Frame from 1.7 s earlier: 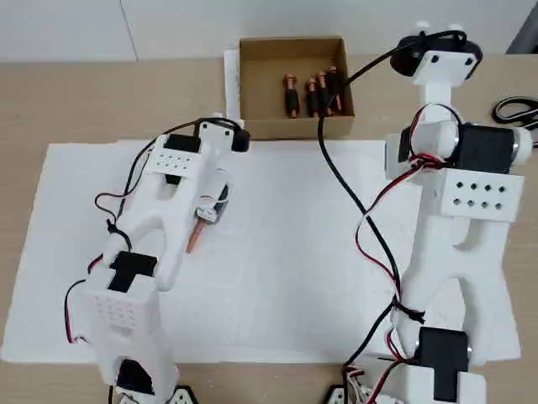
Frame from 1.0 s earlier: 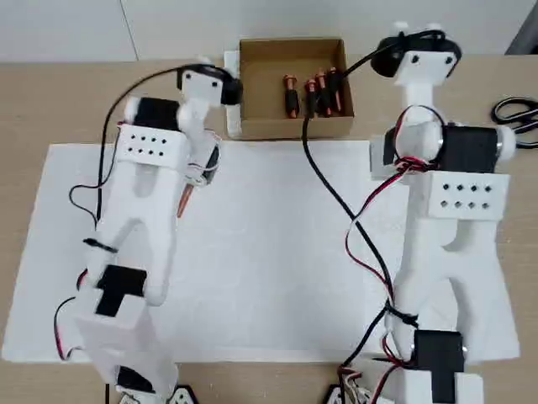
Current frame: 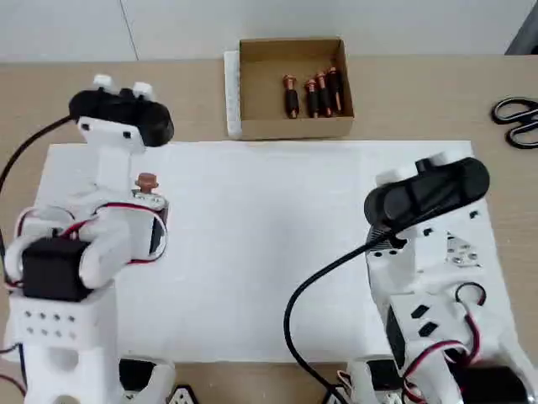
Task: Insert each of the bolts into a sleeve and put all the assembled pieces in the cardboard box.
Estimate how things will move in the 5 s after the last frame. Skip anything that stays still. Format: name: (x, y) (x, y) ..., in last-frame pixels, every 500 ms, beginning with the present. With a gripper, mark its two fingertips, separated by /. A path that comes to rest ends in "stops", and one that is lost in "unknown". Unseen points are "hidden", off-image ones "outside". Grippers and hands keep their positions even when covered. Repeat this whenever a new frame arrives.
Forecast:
copper bolt: (150, 208) (145, 198) (155, 189) (181, 175) (208, 167) (235, 164) (261, 162) (270, 164) (272, 167) stops
black sleeve: (389, 230) (388, 232) (370, 216) (339, 210) (316, 216) (300, 218) (284, 221) stops
left gripper: (140, 193)/(156, 194) (135, 184)/(152, 182) (144, 177)/(162, 172) (170, 163)/(189, 158) (198, 153)/(218, 149) (225, 149)/(245, 147) (251, 145)/(272, 145) (260, 148)/(279, 148) (262, 151)/(281, 150) (263, 153)/(281, 152) (264, 155)/(283, 154)
right gripper: (376, 225)/(403, 220) (373, 225)/(400, 220) (356, 210)/(383, 206) (326, 206)/(351, 201) (303, 212)/(327, 205) (288, 215)/(310, 208) (272, 219)/(293, 210) stops

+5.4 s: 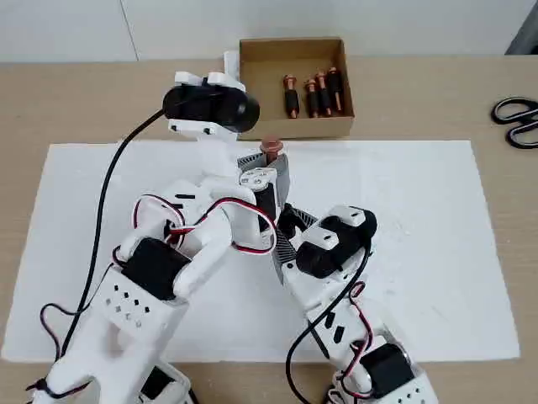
copper bolt: (273, 171) (275, 173) (276, 183) (278, 197) (279, 206) (281, 216) (291, 217) (306, 212) (339, 170) hidden hidden
black sleeve: (286, 221) (285, 221) (284, 223) (284, 222) (282, 223) (283, 223) (292, 220) (307, 215) (339, 175) (329, 81) hidden
left gripper: (264, 155)/(283, 154) (266, 158)/(285, 157) (266, 170)/(286, 170) (269, 187)/(288, 188) (269, 197)/(287, 200) (265, 204)/(290, 211) (216, 187)/(247, 193) (139, 155)/(172, 155) (103, 169)/(136, 166) (99, 200)/(131, 198) (98, 214)/(131, 211)
right gripper: (275, 218)/(295, 210) (273, 219)/(294, 210) (273, 220)/(293, 211) (273, 220)/(294, 211) (272, 220)/(293, 212) (272, 221)/(293, 212) (281, 217)/(302, 208) (295, 210)/(317, 203) (326, 167)/(351, 160) (316, 75)/(341, 69) (283, 49)/(301, 44)

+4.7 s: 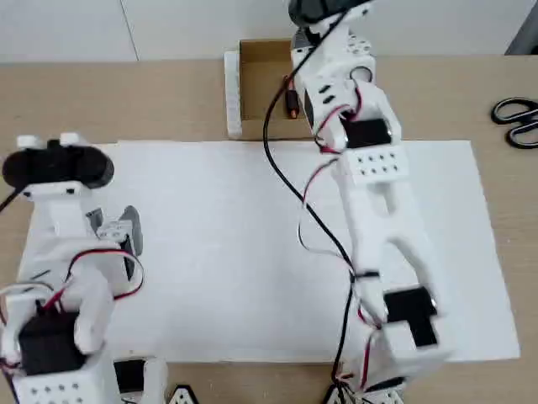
black sleeve: (311, 35) hidden hidden hidden hidden hidden hidden (283, 96) stops
left gripper: (98, 210)/(131, 207) (97, 216)/(130, 213) (97, 216)/(130, 213) (99, 218)/(131, 215) (101, 221)/(133, 217) (117, 215)/(147, 212) (133, 210)/(162, 207) (149, 205)/(177, 202) (152, 205)/(180, 203) (154, 205)/(182, 203) (156, 216)/(183, 214)
right gripper: (299, 31)/(321, 26) (272, 61)/(288, 56) (270, 81)/(285, 76) (270, 52)/(298, 46) (273, 12)/(314, 6) (354, 38)/(388, 33) (434, 65)/(463, 60) (514, 91)/(536, 88) (459, 167)/(497, 169) (410, 215)/(451, 220) (378, 223)/(421, 225)

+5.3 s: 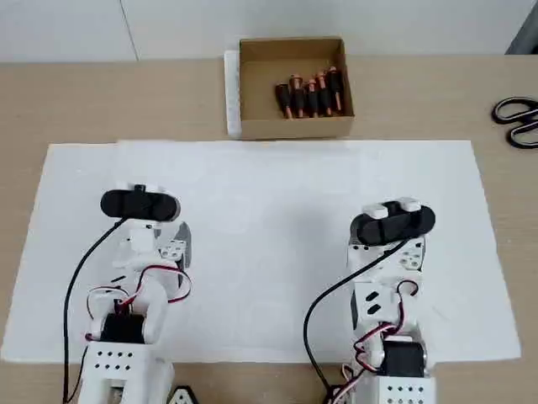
left gripper: (158, 224)/(184, 222) (159, 226)/(185, 223) (159, 226)/(185, 223) (159, 226)/(185, 223) (159, 229)/(185, 227) (160, 239)/(186, 238) (160, 237)/(186, 237) (159, 228)/(185, 227) (158, 218)/(184, 216) (157, 215)/(184, 211) (157, 215)/(184, 211)
right gripper: (360, 226)/(405, 225) (355, 230)/(400, 226) (327, 247)/(377, 237) (317, 253)/(367, 240) (314, 255)/(363, 241) (314, 255)/(363, 241) (314, 255)/(363, 241) (313, 251)/(363, 237) (312, 246)/(364, 232) stops

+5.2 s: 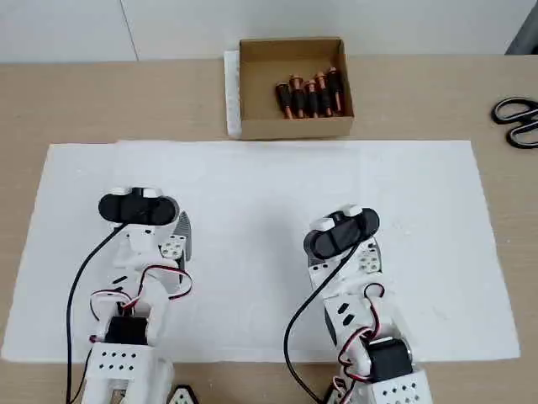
left gripper: (157, 215)/(184, 211) (157, 215)/(184, 211) (157, 215)/(184, 211) (156, 216)/(183, 213) (154, 218)/(182, 215) (154, 223)/(182, 221) (155, 230)/(183, 229) (156, 235)/(183, 233) stops
right gripper: (312, 242)/(364, 228) (312, 247)/(363, 233) (313, 253)/(363, 239) stops

